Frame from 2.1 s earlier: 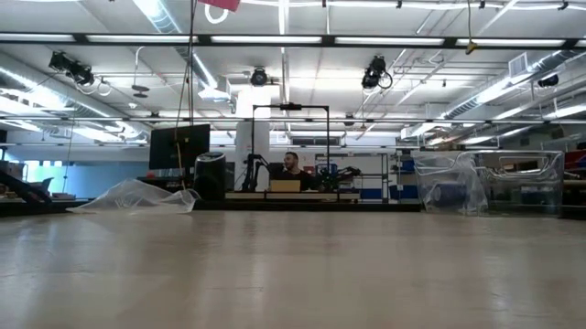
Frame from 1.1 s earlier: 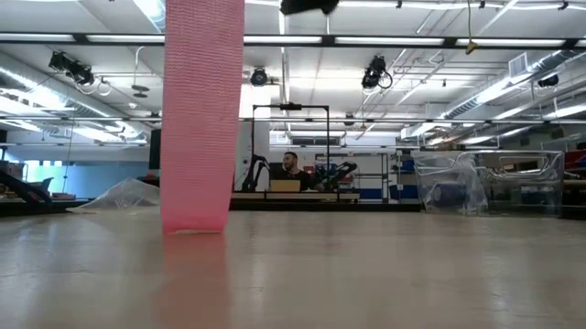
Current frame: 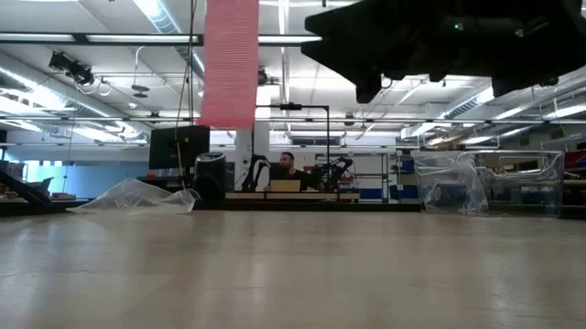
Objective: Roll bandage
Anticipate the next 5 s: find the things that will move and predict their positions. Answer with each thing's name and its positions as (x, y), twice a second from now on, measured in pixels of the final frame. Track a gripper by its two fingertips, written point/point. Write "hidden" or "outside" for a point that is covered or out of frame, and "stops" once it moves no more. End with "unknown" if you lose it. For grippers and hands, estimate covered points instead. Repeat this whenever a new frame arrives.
pink bandage: (230, 60) (230, 58) (240, 52) (250, 46) (256, 42) hidden hidden (239, 2) hidden hidden hidden
robot's right gripper: (304, 23)/(300, 46) (258, 18)/(255, 56) (259, 65)/(259, 93) (259, 66)/(258, 87) (277, 12)/(276, 13) outside outside outside outside outside outside

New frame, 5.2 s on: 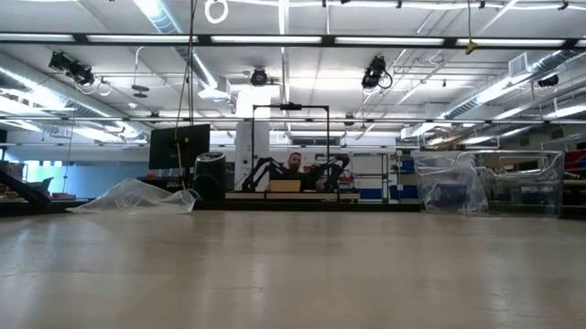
pink bandage: hidden (281, 5) (289, 12) (293, 22) (283, 26) (272, 30) (271, 27) (282, 14) (286, 5) hidden hidden
robot's right gripper: outside outside/(286, 8) outside (301, 4)/(308, 30) (315, 10)/(322, 35) (367, 8)/(366, 26) outside outside outside (267, 7)/(267, 7) outside

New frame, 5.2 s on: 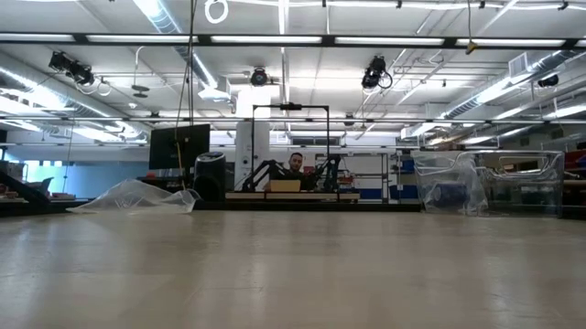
pink bandage: hidden (222, 5) (221, 11) (222, 18) (224, 26) (228, 18) (229, 11) (231, 7) (238, 20) (244, 22) (247, 14)
robot's left gripper: outside outside (203, 7)/(203, 7) (203, 15)/(203, 15) (206, 33)/(206, 33) (210, 17)/(210, 17) (212, 4)/(211, 3) outside outside outside outside

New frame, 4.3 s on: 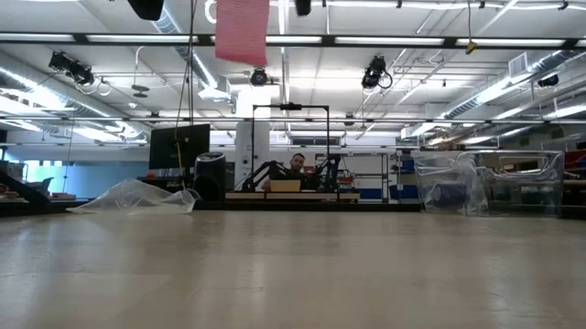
pink bandage: (242, 28) (247, 14) hidden hidden hidden hidden hidden hidden hidden hidden hidden

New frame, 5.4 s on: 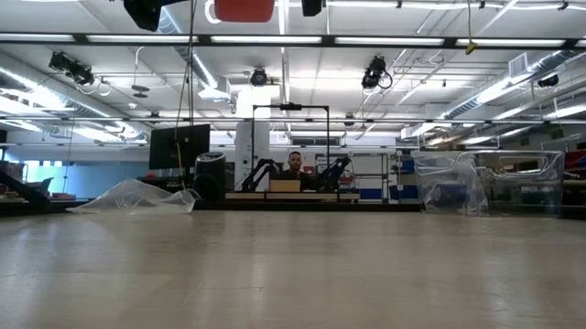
pink bandage: (244, 5) (245, 3) hidden hidden hidden hidden (176, 78) (166, 154) (157, 196) (154, 196) (150, 201)
robot's left gripper: outside outside outside outside outside outside (146, 67)/(145, 66) (160, 133)/(160, 132) (154, 181)/(154, 177) (164, 159)/(165, 156) (188, 117)/(188, 117)
robot's right gripper: outside outside outside outside outside outside outside outside outside outside outside/(354, 5)

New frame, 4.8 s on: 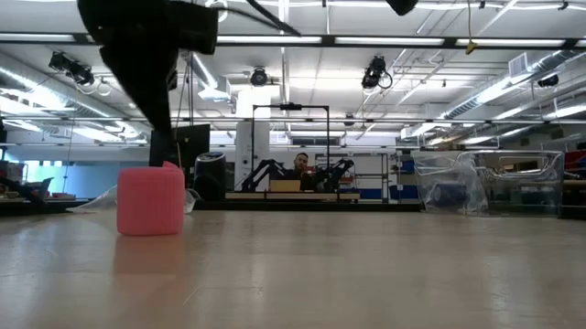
clear plastic bag: (135, 198) (135, 198) (135, 198) (135, 198) (135, 198) (135, 198) (135, 198) (135, 198) (135, 198) (155, 200) (163, 199)
robot's left gripper: (170, 138)/(169, 138) (156, 103)/(156, 103) (100, 196)/(100, 196) (123, 210)/(123, 209) (124, 207)/(124, 207) (122, 199)/(122, 199) (135, 100)/(135, 100) (130, 181)/(130, 181) (173, 159)/(173, 159) (176, 194)/(176, 194) (130, 173)/(130, 173)
robot's right gripper: outside (328, 34)/(328, 38) (213, 140)/(213, 141) (175, 174)/(175, 174) (187, 180)/(188, 181) (179, 173)/(179, 173) (237, 124)/(242, 127) (282, 127)/(283, 128) (299, 119)/(299, 119) (299, 118)/(299, 118) (304, 123)/(305, 123)

